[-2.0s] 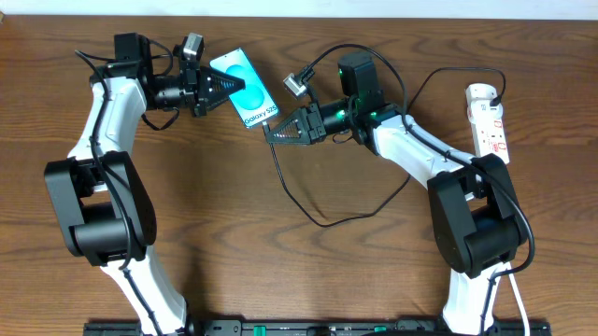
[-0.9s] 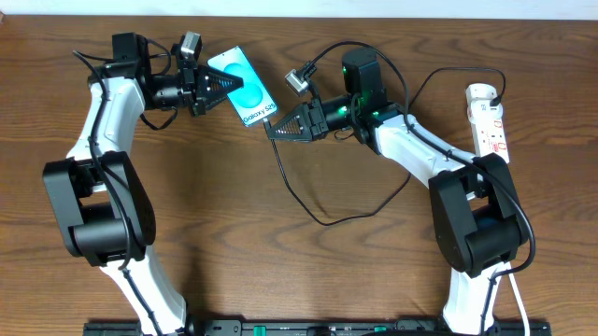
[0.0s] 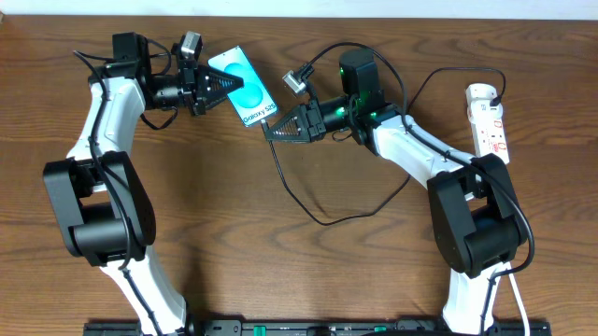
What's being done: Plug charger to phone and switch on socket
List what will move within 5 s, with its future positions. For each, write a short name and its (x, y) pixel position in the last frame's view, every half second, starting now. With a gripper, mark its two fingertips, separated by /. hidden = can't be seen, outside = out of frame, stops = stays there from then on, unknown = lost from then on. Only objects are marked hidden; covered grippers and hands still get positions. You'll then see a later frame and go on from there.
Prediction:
Galaxy S25 phone: (243, 86) (246, 86) (249, 87) (248, 87) (247, 87) (247, 87) (238, 86) (221, 82) stops
black charger cable: (369, 157) (368, 157) (364, 156) (366, 156) (367, 157) (369, 158) (378, 167) (400, 183) (426, 176) (429, 169) (428, 169)
robot's left gripper: (242, 83)/(242, 83) (245, 84)/(245, 83) (248, 84)/(248, 84) (246, 84)/(246, 84) (246, 84)/(246, 84) (246, 85)/(246, 84) (233, 82)/(233, 81) (220, 80)/(220, 79) stops
robot's right gripper: (267, 136)/(267, 136) (267, 137)/(267, 137) (268, 137)/(268, 137) (269, 137)/(269, 137) (271, 136)/(271, 136) (278, 131)/(278, 131) (276, 149)/(276, 149) (318, 182)/(318, 182) (376, 166)/(376, 166) (376, 154)/(377, 154) (374, 152)/(380, 153)

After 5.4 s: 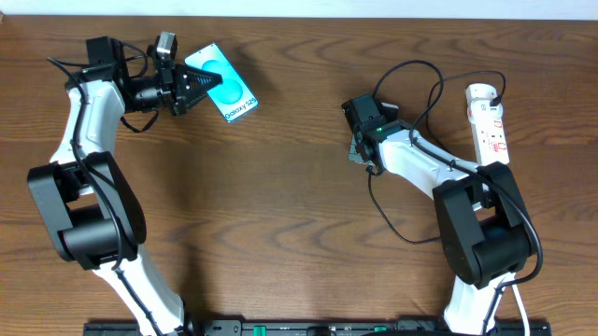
Galaxy S25 phone: (221, 82) (221, 82) (221, 82) (221, 82) (223, 83) (239, 82) (247, 65) (250, 56) (257, 58) (255, 54) (236, 47)
black charger cable: (428, 169) (423, 171) (419, 172) (406, 173) (396, 172) (387, 163) (383, 155) (381, 152) (378, 147) (377, 145) (373, 143)
robot's left gripper: (220, 80)/(220, 79) (220, 80)/(220, 79) (220, 80)/(220, 79) (220, 80)/(220, 79) (220, 81)/(220, 80) (246, 85)/(246, 84) (243, 56)/(243, 56) (255, 55)/(255, 54) (255, 55)/(255, 54) (254, 51)/(254, 50) (228, 44)/(227, 43)
robot's right gripper: (372, 151)/(376, 152) (372, 151)/(372, 151) (357, 154)/(357, 154) (315, 165)/(315, 165) (300, 166)/(300, 166) (291, 146)/(291, 146) (288, 132)/(288, 132) (286, 124)/(286, 124) (284, 118)/(284, 118) (284, 110)/(284, 110) (275, 108)/(275, 108)

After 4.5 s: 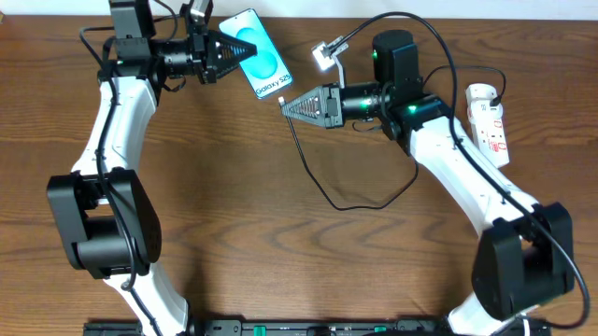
Galaxy S25 phone: (255, 54) (236, 47) (229, 43) (232, 44) (238, 45) (244, 46) (249, 48) stops
robot's left gripper: (254, 51)/(254, 50) (228, 44)/(227, 43) (228, 42)/(228, 41) (229, 42)/(229, 41) (239, 44)/(238, 43) (245, 45)/(245, 44) stops
robot's right gripper: (284, 110)/(284, 110) (275, 108)/(275, 108) (269, 110)/(269, 110) (267, 111)/(267, 111) (276, 104)/(276, 104) (276, 103)/(276, 103) (276, 100)/(276, 100) (276, 100)/(276, 100) (277, 101)/(277, 101) stops

